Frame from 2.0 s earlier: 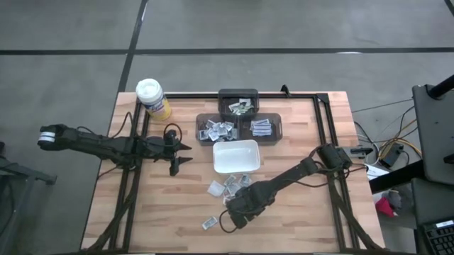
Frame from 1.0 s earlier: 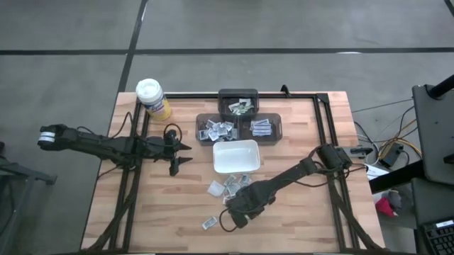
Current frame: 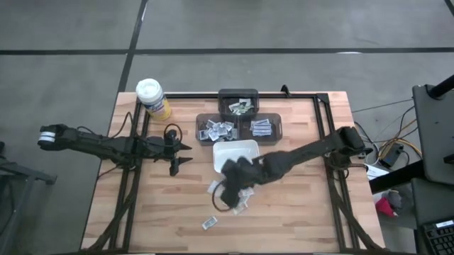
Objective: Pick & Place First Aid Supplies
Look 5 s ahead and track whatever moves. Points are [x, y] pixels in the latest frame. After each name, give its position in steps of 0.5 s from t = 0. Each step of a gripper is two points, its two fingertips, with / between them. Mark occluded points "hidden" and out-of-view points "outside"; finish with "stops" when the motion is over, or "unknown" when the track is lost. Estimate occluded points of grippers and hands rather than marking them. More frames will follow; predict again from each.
small greenish-white sachet: hidden hidden hidden [243, 94] [243, 96] [239, 101] [237, 103] [236, 103] hidden [243, 106] [243, 106]
robot's left gripper: [191, 148]/[193, 157] [191, 148]/[193, 157] [191, 148]/[193, 157] [195, 146]/[196, 155] [192, 142]/[193, 151] [187, 142]/[188, 150] [185, 141]/[186, 150] [185, 141]/[186, 150] [185, 142]/[186, 150] [185, 145]/[186, 153] [186, 150]/[185, 159]
robot's right gripper: [224, 188]/[224, 188] [224, 138]/[224, 138] [240, 101]/[240, 101] [249, 88]/[249, 88] [248, 91]/[248, 91] [243, 99]/[243, 99] [241, 100]/[241, 100] [242, 101]/[242, 101] [242, 98]/[244, 95] [247, 103]/[248, 100] [247, 129]/[247, 127]

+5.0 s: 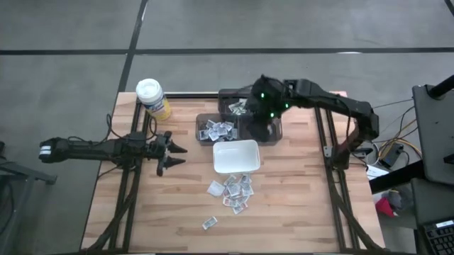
robot's left gripper: [186, 150]/[185, 159] [186, 152]/[184, 161] [184, 153]/[182, 162] [182, 156]/[179, 165] stops
robot's right gripper: [247, 129]/[247, 127] [245, 165]/[246, 163] [245, 185]/[247, 183] [245, 191]/[249, 188] [246, 195]/[252, 193] [244, 204]/[248, 201] [244, 205]/[249, 203] [242, 208]/[247, 207] [245, 206]/[250, 205] [243, 205]/[248, 204] [247, 208]/[250, 207]

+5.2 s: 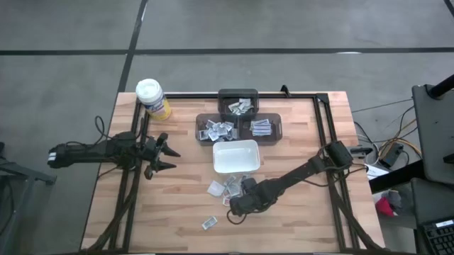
robot's right gripper: [249, 209]/[251, 209] [256, 215]/[256, 215] [256, 216]/[257, 216] [256, 217]/[259, 215] [255, 221]/[256, 218] [252, 224]/[252, 219] [254, 228]/[254, 222] [254, 229]/[254, 223] [254, 223]/[254, 220] [255, 217]/[255, 216] [256, 216]/[256, 216]

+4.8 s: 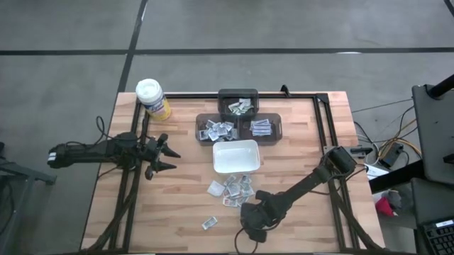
white sachet with red mark: hidden hidden hidden hidden [235, 201] [217, 174] hidden hidden [239, 151] [239, 155] [241, 159]
robot's right gripper: [255, 216]/[255, 216] [256, 219]/[256, 219] [255, 221]/[255, 221] [253, 221]/[253, 221] [237, 212]/[237, 212] [219, 181]/[219, 181] [232, 153]/[232, 153] [240, 149]/[240, 149] [243, 155]/[243, 155] [242, 159]/[242, 159] [243, 160]/[243, 160]

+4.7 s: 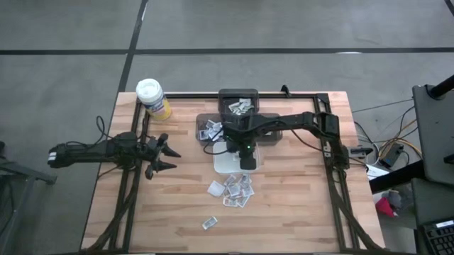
robot's right gripper: [243, 160]/[243, 160] [243, 160]/[243, 160] [243, 161]/[243, 157] [248, 166]/[248, 163] [241, 203]/[241, 200] [240, 207]/[239, 204] [236, 202]/[236, 198] [232, 206]/[232, 203] stops

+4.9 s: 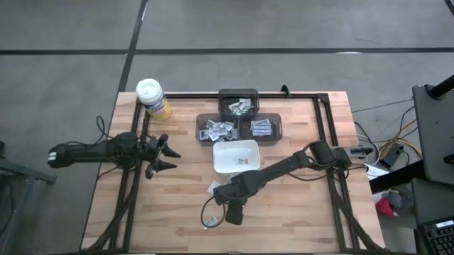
robot's left gripper: [180, 157]/[178, 166] [180, 157]/[178, 166] [180, 157]/[178, 166] [180, 157]/[178, 166] [180, 157]/[178, 166] [180, 157]/[178, 166] [180, 157]/[178, 166] [180, 157]/[178, 166] [180, 155]/[177, 164] [180, 159]/[177, 167] [180, 167]/[177, 175]
robot's right gripper: [233, 210]/[234, 205] [232, 206]/[234, 201] [235, 207]/[237, 202] [238, 208]/[239, 206] [232, 213]/[232, 213] [220, 222]/[220, 221] [207, 184]/[207, 184] [211, 180]/[211, 180] [214, 176]/[214, 176] [219, 163]/[219, 163] [236, 162]/[236, 162]

